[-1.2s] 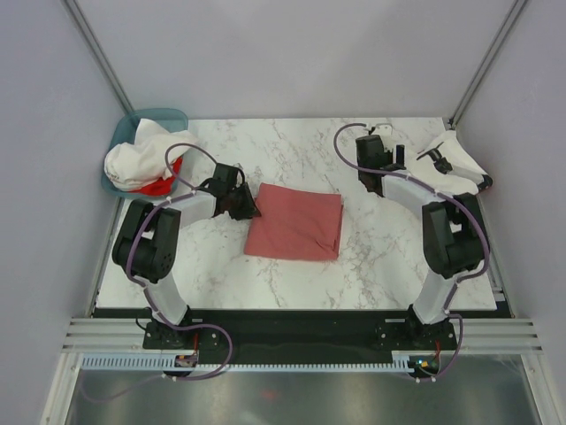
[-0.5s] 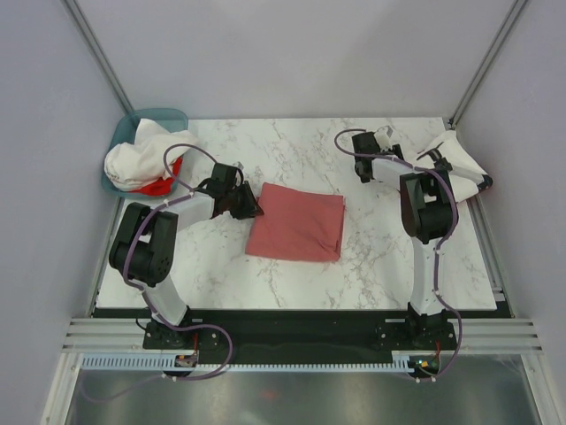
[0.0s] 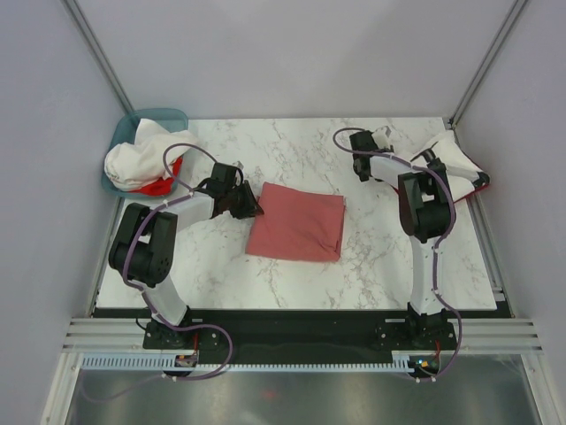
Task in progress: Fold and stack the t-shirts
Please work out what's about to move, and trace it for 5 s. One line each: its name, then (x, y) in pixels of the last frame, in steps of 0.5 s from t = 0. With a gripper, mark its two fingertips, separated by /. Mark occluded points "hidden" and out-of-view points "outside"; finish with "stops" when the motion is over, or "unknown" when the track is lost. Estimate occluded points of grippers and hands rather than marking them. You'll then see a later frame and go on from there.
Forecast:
folded pink t-shirt: (295, 222) (295, 222) (295, 222) (295, 222) (294, 222) (294, 221) (289, 222) (288, 220) (335, 198) (366, 170) (373, 157)
stack of folded white printed and red t-shirts: (440, 170) (366, 168) (365, 168) (365, 168) (365, 168) (365, 168) (365, 168) (365, 168) (365, 168) hidden (365, 168)
robot's left gripper: (259, 213)/(263, 212) (254, 216)/(266, 211) (249, 212)/(270, 204) (253, 213)/(272, 206) (254, 213)/(271, 205) (258, 212)/(267, 207) (265, 209)/(265, 209) (255, 210)/(255, 210) (293, 210)/(293, 210) (338, 179)/(338, 179) (344, 162)/(344, 162)
robot's right gripper: (401, 175)/(401, 175) (316, 162)/(343, 160) (323, 184)/(350, 185) (330, 212)/(346, 217) (328, 207)/(342, 213) (326, 207)/(332, 209) (322, 210)/(324, 210) (317, 201)/(319, 201) (356, 170)/(358, 171) (387, 129)/(389, 130) (390, 121)/(393, 123)

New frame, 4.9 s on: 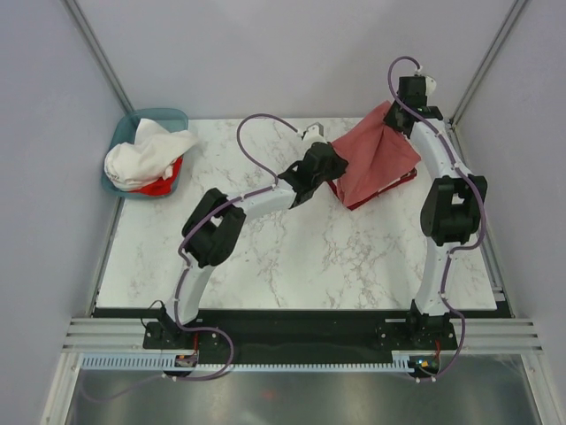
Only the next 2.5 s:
folded pink t-shirt: (373, 157) (373, 159) (371, 160) (367, 158) (364, 158) (361, 157)
robot's left gripper: (346, 163)/(346, 163) (320, 163)/(343, 157) (332, 153)/(350, 148) (331, 162)/(344, 157) (318, 156)/(335, 150) (294, 156)/(312, 147)
robot's right gripper: (391, 122)/(393, 123) (393, 126)/(411, 137) (386, 137)/(390, 142) (383, 142)/(386, 147) (363, 136)/(366, 141) (355, 153)/(360, 162)

